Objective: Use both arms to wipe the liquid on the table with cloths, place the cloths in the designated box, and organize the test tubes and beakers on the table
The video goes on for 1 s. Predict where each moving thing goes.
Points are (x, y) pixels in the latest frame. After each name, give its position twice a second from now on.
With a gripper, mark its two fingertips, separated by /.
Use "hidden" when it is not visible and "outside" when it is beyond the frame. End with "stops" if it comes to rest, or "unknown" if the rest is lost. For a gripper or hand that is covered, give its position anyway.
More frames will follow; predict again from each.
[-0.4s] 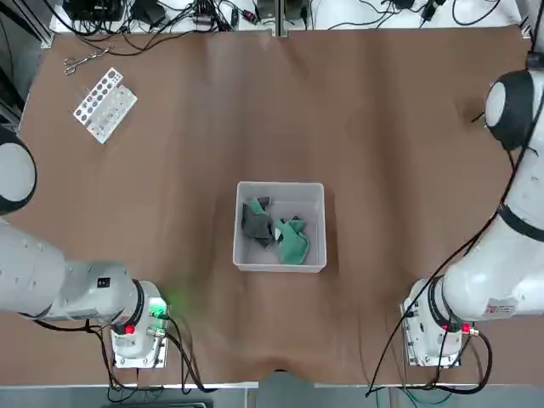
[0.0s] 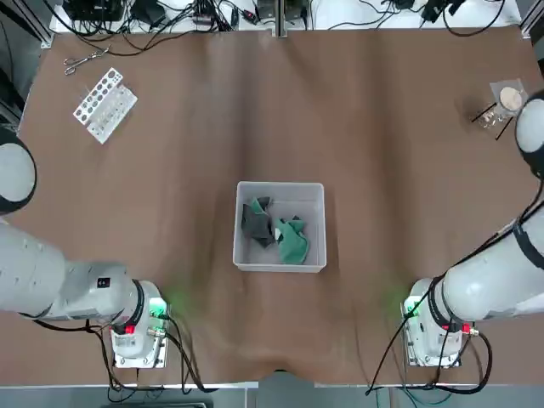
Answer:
right gripper: (428, 19)/(452, 14) (450, 15)/(479, 16) (457, 9)/(487, 13)

